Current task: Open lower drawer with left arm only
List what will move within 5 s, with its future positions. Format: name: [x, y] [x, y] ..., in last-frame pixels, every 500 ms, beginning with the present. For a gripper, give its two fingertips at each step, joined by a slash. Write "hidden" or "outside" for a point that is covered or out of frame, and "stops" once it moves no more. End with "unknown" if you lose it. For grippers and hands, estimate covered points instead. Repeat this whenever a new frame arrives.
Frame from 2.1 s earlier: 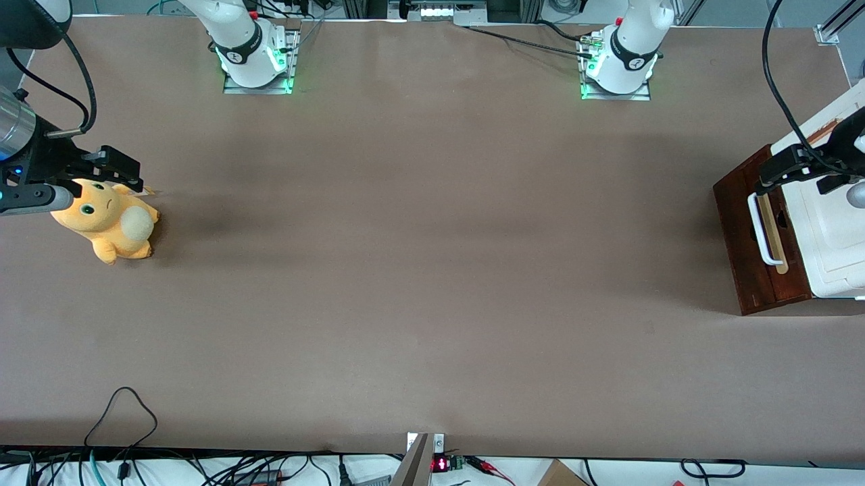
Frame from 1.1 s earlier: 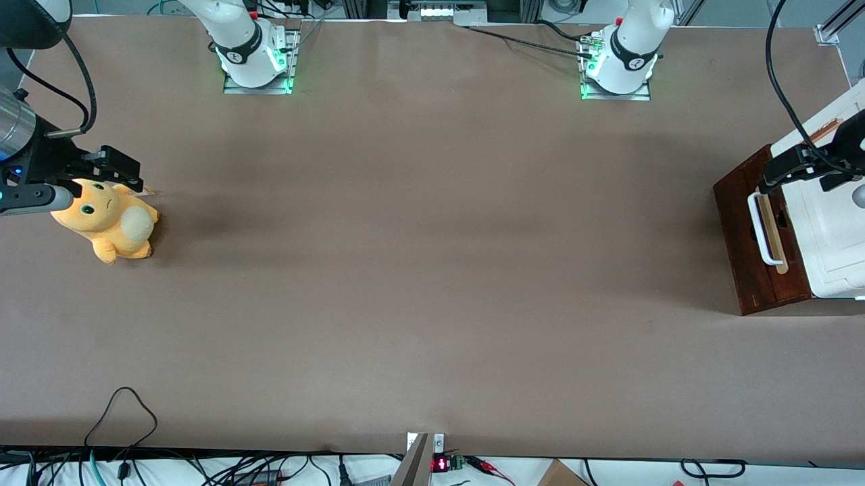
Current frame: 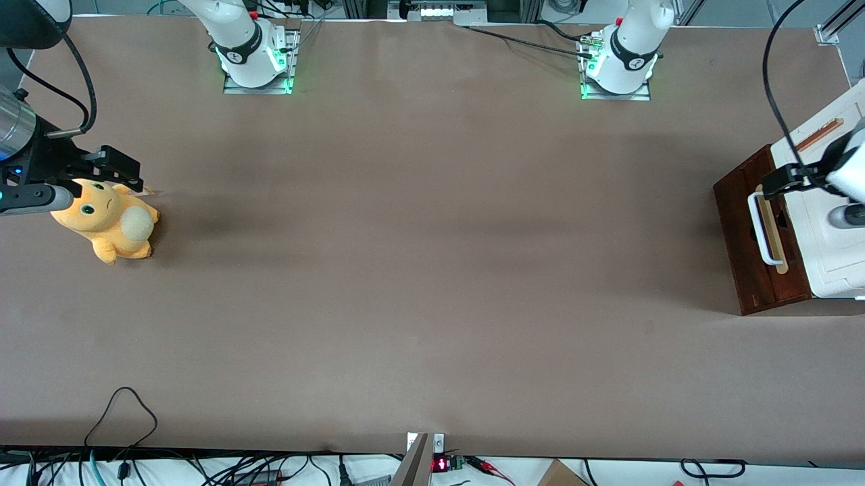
gripper: [766, 195]/[827, 189] [748, 198]/[807, 193] [736, 207]/[793, 201] [697, 224]/[742, 221] [722, 221]/[764, 222] [717, 222]/[757, 222] [725, 221]/[762, 217] [726, 220]/[758, 216] [726, 223]/[756, 219] [730, 225]/[760, 221] [740, 226]/[771, 223]

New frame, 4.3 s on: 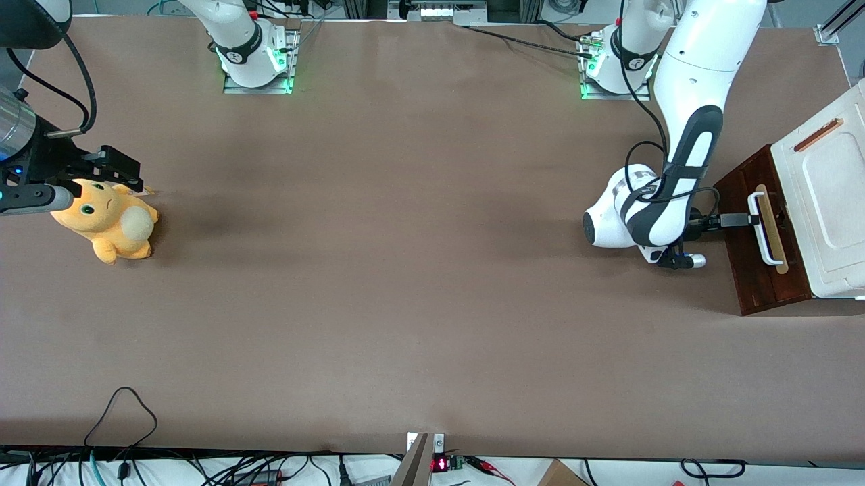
gripper: [728, 223]/[759, 220] [737, 226]/[767, 223] [746, 228]/[778, 224] [749, 229]/[781, 225] [753, 229]/[784, 226] [760, 229]/[789, 226] [763, 229]/[789, 226] [761, 230]/[785, 227] [761, 230]/[784, 227] [766, 230]/[782, 227] [769, 229]/[780, 227]

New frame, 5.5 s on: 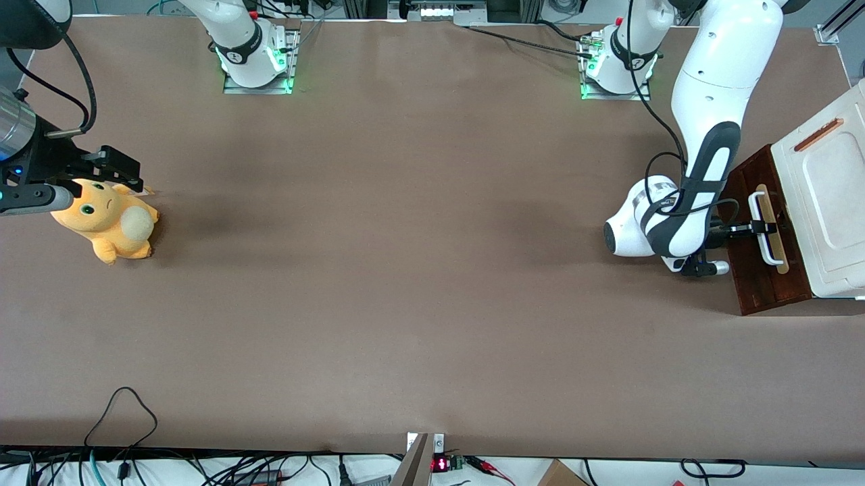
wooden drawer with white handle: [784, 227] [784, 227] [784, 227] [780, 227] [776, 227] [770, 227] [765, 227] [761, 227] stops
gripper: [769, 229]/[777, 228] [769, 229]/[777, 228] [769, 229]/[777, 228] [766, 229]/[773, 228] [759, 229]/[766, 228] [750, 229]/[757, 227] [740, 228]/[747, 227] [732, 227]/[739, 225] [724, 223]/[731, 221] stops

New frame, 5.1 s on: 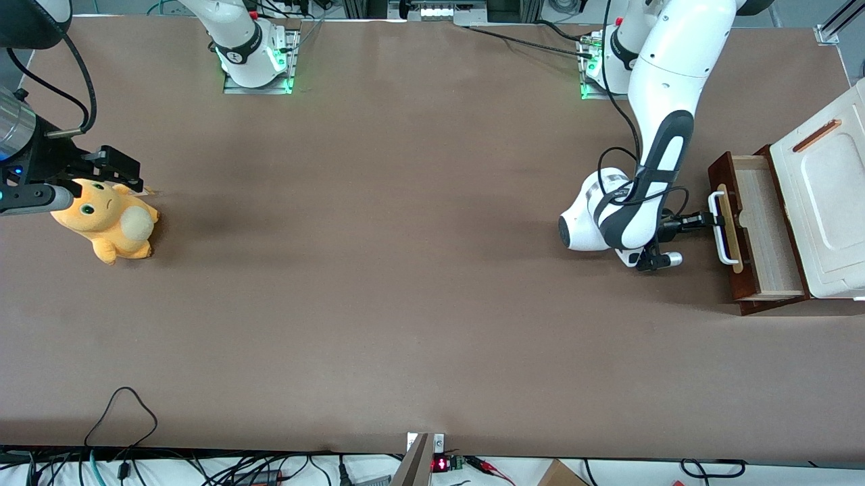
gripper: [718, 223]/[725, 221] [716, 223]/[723, 221] [715, 223]/[721, 221] [710, 221]/[716, 219] [692, 219]/[714, 212] [697, 230]/[731, 223] [724, 228]/[773, 220] [765, 214]/[829, 201] [776, 208]/[837, 194] [781, 200]/[836, 190] [749, 190]/[803, 188]

